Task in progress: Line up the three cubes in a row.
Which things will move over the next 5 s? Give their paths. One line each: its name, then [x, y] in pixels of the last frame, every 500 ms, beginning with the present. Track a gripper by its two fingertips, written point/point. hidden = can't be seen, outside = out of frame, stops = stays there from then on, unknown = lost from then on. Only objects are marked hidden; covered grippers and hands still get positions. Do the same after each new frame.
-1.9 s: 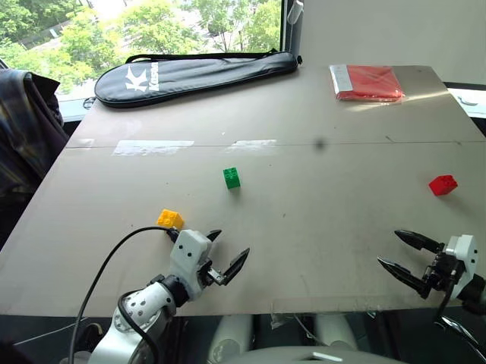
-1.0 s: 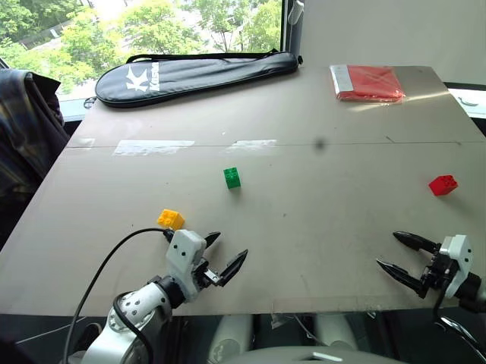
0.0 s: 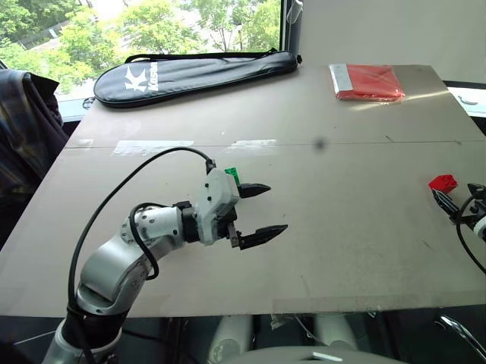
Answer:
red cube: [443, 185] [443, 185] [440, 183] [384, 197] [339, 209] [336, 209] [337, 208] [337, 207] [337, 206] stops
left gripper: [271, 188]/[289, 225] [280, 184]/[298, 224] [281, 183]/[298, 223] [277, 195]/[293, 235] [270, 201]/[287, 240] [268, 204]/[286, 244] [267, 208]/[285, 248] [266, 209]/[284, 249] [235, 196]/[260, 223] [212, 183]/[248, 190] [214, 178]/[251, 180]
right gripper: [467, 184]/[431, 189] [451, 184]/[427, 188] [445, 184]/[427, 189] [388, 195]/[377, 207] [342, 201]/[338, 220] [338, 200]/[336, 220] [337, 194]/[341, 222] [339, 189]/[341, 219] [349, 180]/[347, 209] [371, 170]/[365, 202] [377, 166]/[368, 198]

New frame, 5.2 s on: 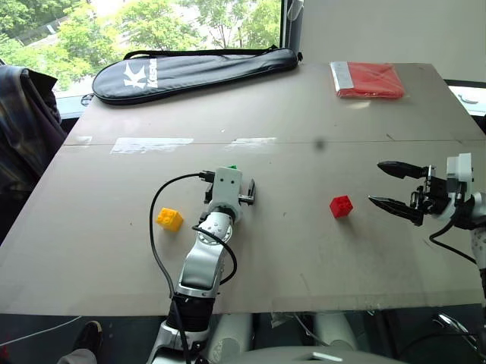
green cube: [231, 176] [246, 174] [288, 190] [297, 204] [302, 210] stops
yellow cube: [169, 220] [169, 220] [172, 219] [170, 219] [169, 219] [169, 220] [169, 219] [173, 217] [170, 219] [174, 218] [208, 215]
left gripper: [217, 177]/[253, 179] [238, 177]/[254, 180] [283, 189]/[296, 199] [293, 201]/[303, 213] [299, 205]/[306, 221] [294, 199]/[300, 227] [251, 202]/[266, 229] [178, 212]/[210, 228] [157, 214]/[190, 223] [165, 218]/[192, 224] [205, 213]/[220, 219]
right gripper: [377, 165]/[368, 196] [377, 168]/[368, 199] [381, 186]/[372, 217] [389, 198]/[380, 230] [394, 204]/[384, 237] [393, 204]/[383, 237] [386, 203]/[378, 238] [373, 201]/[370, 238] [367, 198]/[366, 237] [362, 198]/[364, 241] [363, 200]/[363, 243]

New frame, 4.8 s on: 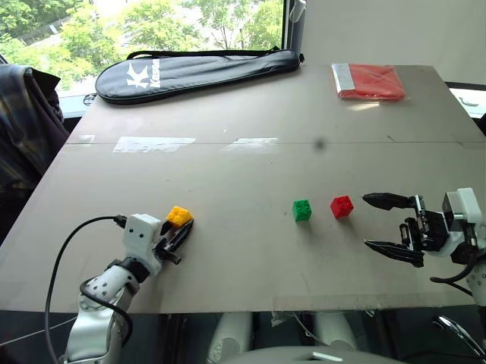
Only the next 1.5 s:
yellow cube: [179, 217] [250, 211] [264, 212] [263, 213]
left gripper: [175, 218]/[194, 219] [251, 206]/[259, 220] [266, 204]/[272, 223] [260, 197]/[267, 225]
right gripper: [361, 197]/[363, 241] [366, 205]/[364, 245] [372, 210]/[367, 249] [374, 210]/[368, 247]

